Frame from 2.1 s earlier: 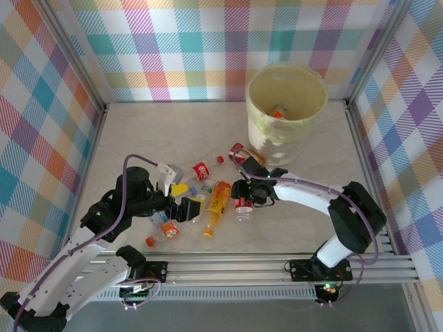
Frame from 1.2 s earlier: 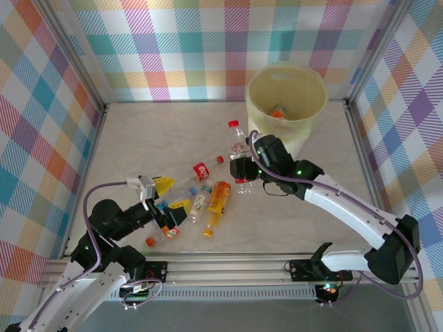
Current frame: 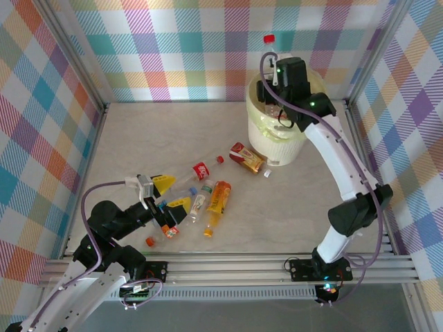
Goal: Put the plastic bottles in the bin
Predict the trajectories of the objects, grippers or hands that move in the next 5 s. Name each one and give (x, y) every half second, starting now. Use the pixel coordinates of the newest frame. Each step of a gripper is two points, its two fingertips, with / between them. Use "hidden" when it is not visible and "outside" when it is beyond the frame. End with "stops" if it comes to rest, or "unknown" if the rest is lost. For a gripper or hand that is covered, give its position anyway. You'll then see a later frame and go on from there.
clear water bottle with red cap: (272, 77) (284, 88) (295, 99) (300, 106) stops
robot's right gripper: (264, 85)/(283, 83) (283, 96)/(301, 96) (287, 105)/(310, 106) (291, 98)/(316, 99) (264, 130)/(288, 122) (241, 157)/(258, 146) (243, 162)/(257, 151) (242, 163)/(255, 151) (240, 165)/(252, 153) (235, 164)/(247, 153) (236, 164)/(248, 153)

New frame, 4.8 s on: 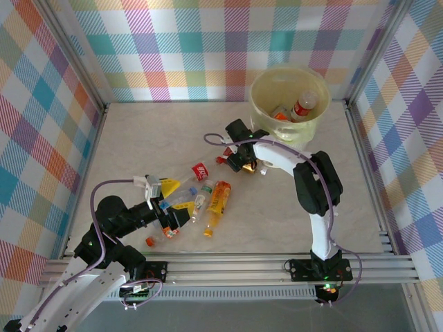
bottle with red and gold label: (244, 159) (244, 159) (242, 162) (240, 165) (238, 162) (236, 152) (233, 142) (233, 116) (261, 81) (276, 89) (273, 102)
robot's left gripper: (181, 184)/(195, 202) (181, 184)/(195, 202) (181, 184)/(195, 202) (181, 184)/(195, 202) (181, 184)/(195, 202) (180, 183)/(194, 202) (175, 181)/(190, 199) stops
robot's right gripper: (235, 164)/(247, 154) (237, 163)/(249, 151) (233, 166)/(245, 153) (232, 171)/(246, 157) (234, 171)/(244, 160) (236, 164)/(247, 154) (229, 148)/(241, 139) (227, 116)/(242, 107) (254, 74)/(274, 69) (269, 88)/(287, 86) (264, 98)/(286, 98)

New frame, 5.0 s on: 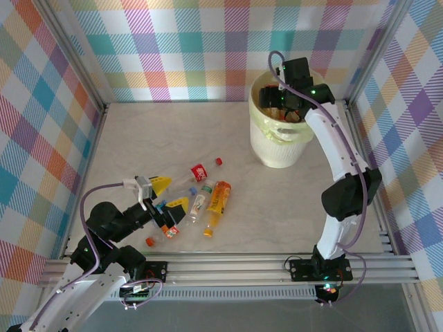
orange juice bottle: (217, 206) (217, 206) (217, 206) (217, 206) (218, 205) (218, 204) (222, 201) (231, 177) (244, 149) (263, 121) (282, 94)
robot's left gripper: (172, 180)/(188, 198) (174, 181)/(190, 198) (168, 190)/(186, 205) (164, 202)/(185, 208) (158, 203)/(179, 208) (158, 201)/(179, 207) (163, 203)/(184, 209) stops
robot's right gripper: (264, 98)/(286, 99) (267, 108)/(292, 107) (252, 155)/(273, 156) (229, 191)/(248, 193) (215, 201)/(233, 204) (211, 199)/(227, 203) (217, 196)/(230, 197) (229, 174)/(241, 174) (235, 140)/(249, 139) (257, 95)/(272, 95) (275, 69)/(290, 71)

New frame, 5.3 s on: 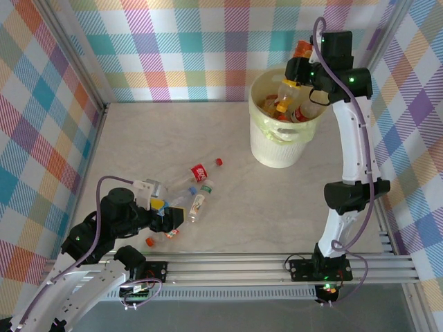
orange juice bottle: (293, 77) (289, 91) (286, 102) (288, 107) stops
Coca-Cola bottle: (195, 175) (195, 175) (195, 175) (195, 175) (195, 175) (195, 175) (195, 175) (195, 175) (194, 174) (192, 171) (190, 167)
robot's left gripper: (165, 203)/(185, 210) (165, 203)/(185, 210) (165, 203)/(185, 210) (165, 203)/(185, 210) (159, 207)/(182, 208) (156, 219)/(181, 218) (160, 225)/(183, 229) (160, 225)/(182, 230) (163, 223)/(186, 229) (173, 221)/(193, 225) (170, 225)/(192, 229)
robot's right gripper: (290, 69)/(305, 71) (286, 86)/(300, 87) (281, 95)/(301, 96) (282, 95)/(305, 96) (277, 115)/(299, 115) (260, 157)/(274, 156) (257, 179)/(267, 180) (257, 181)/(267, 183) (257, 182)/(267, 184) stops

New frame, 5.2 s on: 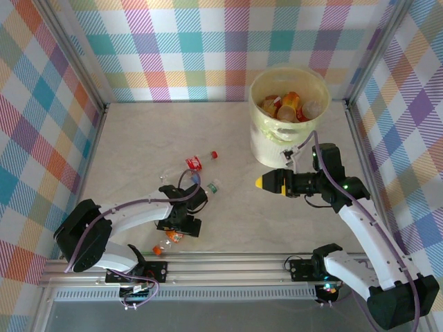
clear bottle with orange cap and label: (175, 234) (192, 222) (208, 210) (223, 199) (229, 190) (228, 184) (226, 183) (234, 180) (247, 170) (268, 123) (288, 89)
robot's left gripper: (169, 228)/(192, 233) (172, 228)/(188, 232) (192, 215)/(205, 216) (222, 189)/(233, 184) (232, 184)/(240, 176) (228, 182)/(235, 173) (224, 181)/(231, 172) (233, 177)/(243, 167) (212, 165)/(227, 151) (193, 164)/(212, 174) (192, 177)/(210, 192)
robot's right gripper: (257, 183)/(267, 187) (256, 184)/(267, 187) (254, 189)/(262, 192) (243, 200)/(251, 198) (232, 199)/(242, 196) (228, 191)/(238, 189) (224, 186)/(231, 184) (232, 184)/(240, 182) (242, 177)/(252, 175) (261, 122)/(275, 120) (281, 87)/(296, 88)

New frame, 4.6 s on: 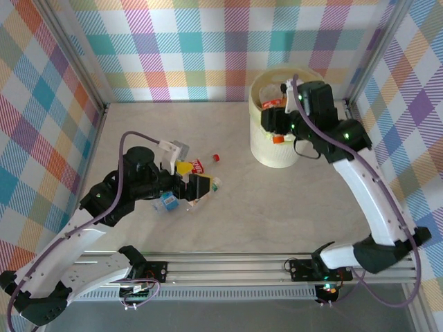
clear bottle with orange cap and label: (273, 111) (292, 83) (302, 96) (303, 103) (304, 107) (304, 111) stops
clear bottle with green neck band: (203, 195) (203, 195) (203, 195) (203, 195) (203, 195) (203, 195) (203, 195) (203, 196) (203, 196) (205, 196) (219, 187)
robot's left gripper: (193, 167)/(212, 179) (191, 179)/(210, 194) (189, 180)/(207, 196) (188, 181)/(207, 197) (188, 182)/(207, 197) (185, 186)/(205, 199) (186, 192)/(205, 201) (187, 198)/(204, 206) (189, 200)/(205, 207) (192, 204)/(206, 211) (211, 198)/(223, 201)
robot's right gripper: (266, 115)/(280, 113) (283, 84)/(298, 84) (293, 89)/(308, 89) (287, 94)/(308, 94) (286, 95)/(311, 96) (279, 127)/(302, 129) (262, 173)/(275, 176) (260, 179)/(271, 184) (262, 177)/(276, 187) (262, 178)/(277, 188) (253, 179)/(265, 188)

